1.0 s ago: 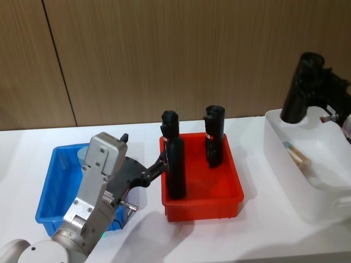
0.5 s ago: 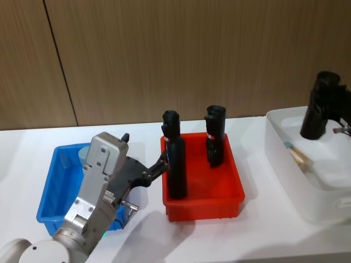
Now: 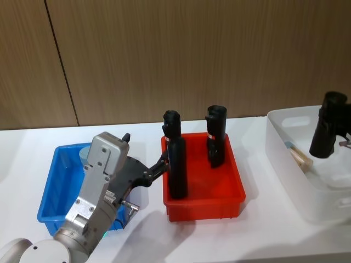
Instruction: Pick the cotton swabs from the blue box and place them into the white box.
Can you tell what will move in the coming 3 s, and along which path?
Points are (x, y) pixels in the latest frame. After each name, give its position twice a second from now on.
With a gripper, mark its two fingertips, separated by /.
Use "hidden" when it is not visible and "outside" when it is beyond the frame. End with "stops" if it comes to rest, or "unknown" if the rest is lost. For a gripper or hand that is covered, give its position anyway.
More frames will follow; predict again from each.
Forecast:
black cylindrical bottle: (329, 125) (327, 136) (326, 148) stops
pack of cotton swabs: (297, 157) (293, 157) (288, 157) stops
robot's right gripper: (320, 108)/(336, 105) (320, 121)/(336, 118) (314, 128)/(338, 125) (312, 128)/(342, 124) (314, 120)/(345, 115) (316, 111)/(349, 105) (317, 107)/(350, 100)

